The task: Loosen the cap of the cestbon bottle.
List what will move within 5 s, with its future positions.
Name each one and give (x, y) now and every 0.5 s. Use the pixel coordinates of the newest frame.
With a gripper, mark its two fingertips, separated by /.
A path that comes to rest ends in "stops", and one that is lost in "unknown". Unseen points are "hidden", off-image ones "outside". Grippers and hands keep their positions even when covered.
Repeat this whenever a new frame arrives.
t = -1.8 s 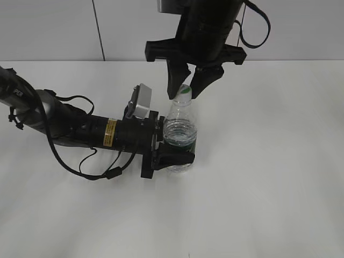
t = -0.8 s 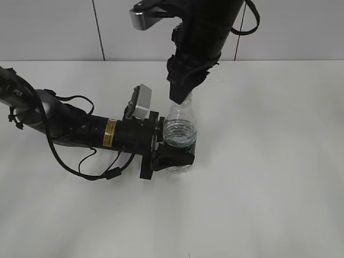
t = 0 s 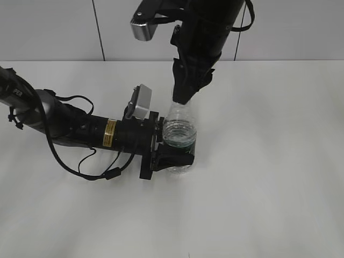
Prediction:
white and green bottle cap: (182, 93) (181, 92) (181, 83) (204, 64) (232, 45) (264, 81) (294, 115) (291, 126) (288, 136) (285, 135) (283, 134)
robot's right gripper: (179, 100)/(180, 88) (181, 100)/(179, 87) (181, 93)/(179, 80) (183, 81)/(184, 68) (227, 51)/(236, 44) (268, 84)/(281, 81) (285, 118)/(298, 118) (284, 126)/(296, 127) (279, 138)/(291, 138) (271, 137)/(292, 139) (277, 114)/(299, 118)

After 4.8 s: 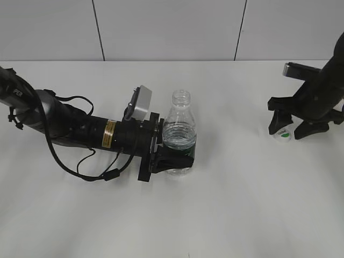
robot's left gripper: (194, 146)/(194, 161) (194, 145)/(194, 161) (193, 140)/(195, 158) (193, 141)/(195, 158) (193, 144)/(195, 161) (195, 124)/(197, 142) (198, 98)/(200, 115) (199, 65)/(203, 80) (154, 47)/(163, 54) (94, 49)/(109, 50) (83, 59)/(100, 58)
robot's right gripper: (271, 134)/(293, 137) (284, 97)/(308, 100) (288, 92)/(313, 95) (289, 93)/(313, 96) (289, 94)/(314, 96) (289, 94)/(314, 96) (290, 97)/(314, 99) (291, 104)/(316, 106) (292, 110)/(318, 113) (293, 112)/(318, 114) (297, 122)/(322, 124)

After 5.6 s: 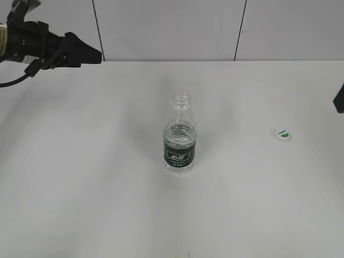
robot's left gripper: (87, 61)/(100, 59) (88, 62)/(99, 59) (90, 62)/(100, 59) (90, 61)/(100, 57) (91, 58)/(100, 55) (92, 59)/(101, 55) (92, 59)/(101, 55) (93, 50)/(102, 45) (63, 25)/(81, 22) (22, 25)/(46, 21) (17, 29)/(43, 26)
robot's right gripper: (341, 112)/outside outside outside stops

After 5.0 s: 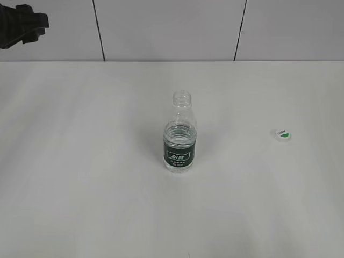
robot's left gripper: (17, 29)/(43, 25) (12, 54)/(41, 54) outside/(4, 62) outside outside outside outside stops

